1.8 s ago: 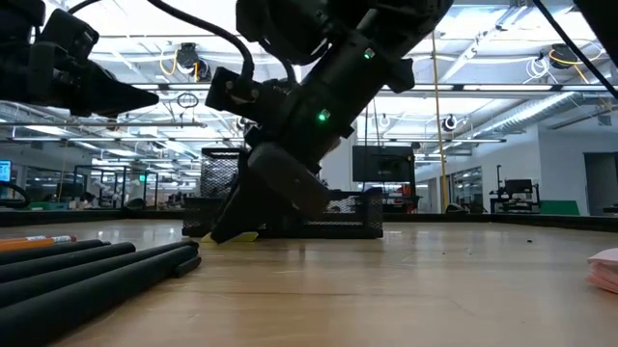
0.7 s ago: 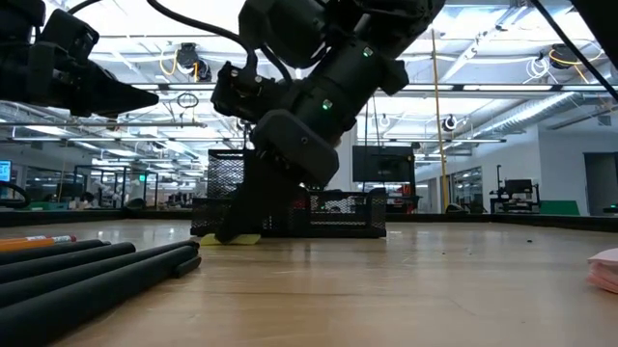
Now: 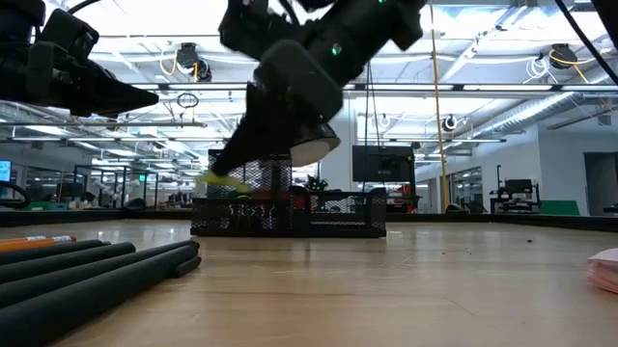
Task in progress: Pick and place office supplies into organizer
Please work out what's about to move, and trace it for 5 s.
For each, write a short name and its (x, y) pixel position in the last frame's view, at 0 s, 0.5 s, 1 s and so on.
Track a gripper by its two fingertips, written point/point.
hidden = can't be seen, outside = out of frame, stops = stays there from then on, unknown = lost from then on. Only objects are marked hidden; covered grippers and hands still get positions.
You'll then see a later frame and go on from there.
yellow sticky note pad: (224, 181) (243, 229) (246, 238) (246, 238) (247, 235) (247, 231) (247, 226) (248, 220) (249, 214) stops
robot's right gripper: (217, 166)/(217, 166) (234, 159)/(235, 158) (237, 176)/(236, 178) (239, 218)/(237, 215) (244, 259)/(242, 253) (252, 268)/(251, 266) (217, 188)/(217, 187) (226, 160)/(227, 158) (234, 182)/(236, 180) (235, 172)/(239, 165) (294, 114)/(296, 109)

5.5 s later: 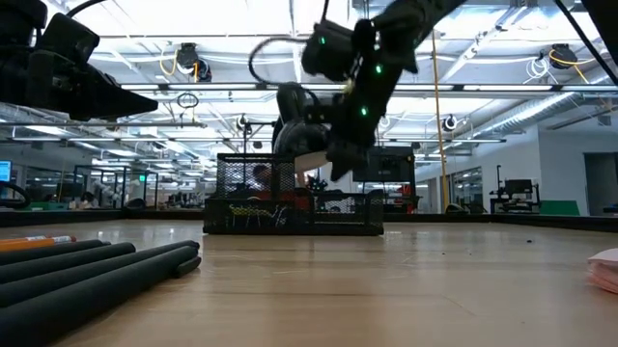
robot's left gripper: (158, 105)/(158, 105) (159, 106)/(159, 106) (159, 107)/(159, 107) (159, 108)/(159, 108) (159, 112)/(159, 112) (152, 120)/(152, 120) (127, 132)/(126, 132) (71, 115)/(70, 114) outside outside (9, 56)/(8, 54)
robot's right gripper: (333, 180)/(333, 179) (339, 205)/(339, 205) (339, 207)/(339, 207) (329, 151)/(330, 151) (298, 67)/(302, 68) (312, 72)/(312, 73) (343, 75)/(342, 75) (344, 56)/(344, 56) (364, 75)/(364, 75) (391, 84)/(391, 84) (464, 27)/(463, 27)

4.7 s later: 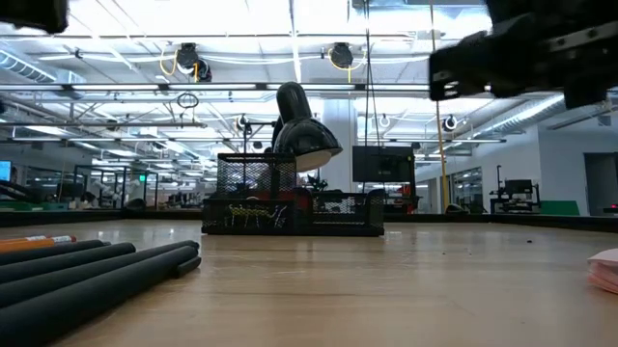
orange pencil: (25, 240) (25, 240) (25, 240) (25, 240) (25, 240) (25, 240) (25, 240) (31, 241) (47, 236) (89, 189) (187, 98)
robot's left gripper: outside (75, 88)/(74, 87) (23, 190)/(24, 189) (15, 205)/(16, 205) outside outside/(12, 266) outside (6, 277)/(12, 278) (64, 261)/(65, 261) (138, 185)/(139, 185) (265, 45)/(266, 44)
robot's right gripper: (436, 52)/(436, 52) (462, 20)/(462, 20) (452, 17)/(452, 17) (449, 21)/(449, 21) stops

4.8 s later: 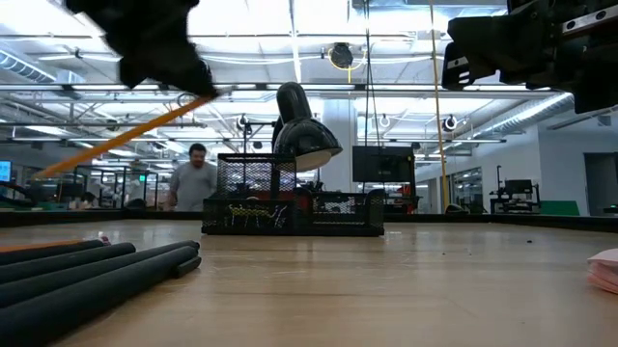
yellow sticky note pad: (249, 210) (249, 210) (249, 210) (249, 210) (249, 210) (249, 210) (247, 210) (235, 211) (228, 211) stops
black mesh desk organizer: (290, 200) (290, 200) (290, 200) (290, 200) (290, 200) (290, 200) (287, 200) (274, 200) (267, 200) stops
orange pencil: (133, 133) (267, 46) (273, 80) (280, 114) (283, 143) (272, 153) (265, 161) (261, 164) stops
robot's left gripper: (222, 94)/(223, 92) outside (317, 51)/(318, 50) (323, 87)/(324, 87) (303, 109)/(304, 108) (291, 113)/(292, 112) (288, 131)/(288, 131) (285, 139)/(286, 139) (284, 142)/(285, 141) (293, 114)/(295, 111) (213, 135)/(212, 125)
robot's right gripper: (449, 23)/(449, 23) (449, 25)/(449, 25) (449, 33)/(449, 33) (449, 34)/(449, 34) (449, 35)/(449, 35) (449, 35)/(449, 35) (449, 35)/(449, 35) (449, 35)/(449, 35) (449, 35)/(449, 35) (450, 41)/(450, 41) (450, 51)/(450, 51)

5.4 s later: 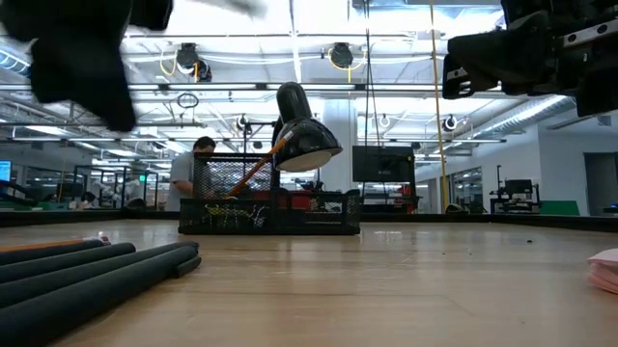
orange pencil: (48, 245) (49, 245) (50, 245) (52, 245) (54, 245) (57, 246) (64, 248) (94, 206) (159, 98) (211, 47) (243, 80)
robot's left gripper: (133, 141)/(137, 128) (94, 200)/(99, 194) (68, 254)/(73, 253) (68, 288)/(71, 292) (73, 285)/(77, 290) (82, 286)/(83, 287) (120, 277)/(120, 278) (169, 242)/(169, 242) (235, 99)/(236, 98) outside (303, 12)/(303, 11)

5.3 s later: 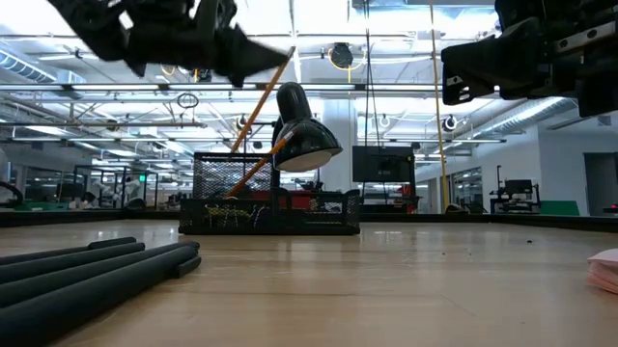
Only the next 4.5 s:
orange pencil: (263, 100) (250, 134) (248, 160) (253, 167) stops
robot's left gripper: (288, 57)/(288, 57) (270, 89)/(270, 87) (277, 129)/(278, 128) (281, 144)/(281, 144) (283, 138)/(283, 136) (281, 108)/(282, 104) (251, 90)/(253, 87) (203, 88)/(199, 72) (65, 176)/(61, 167) (85, 222)/(87, 221)

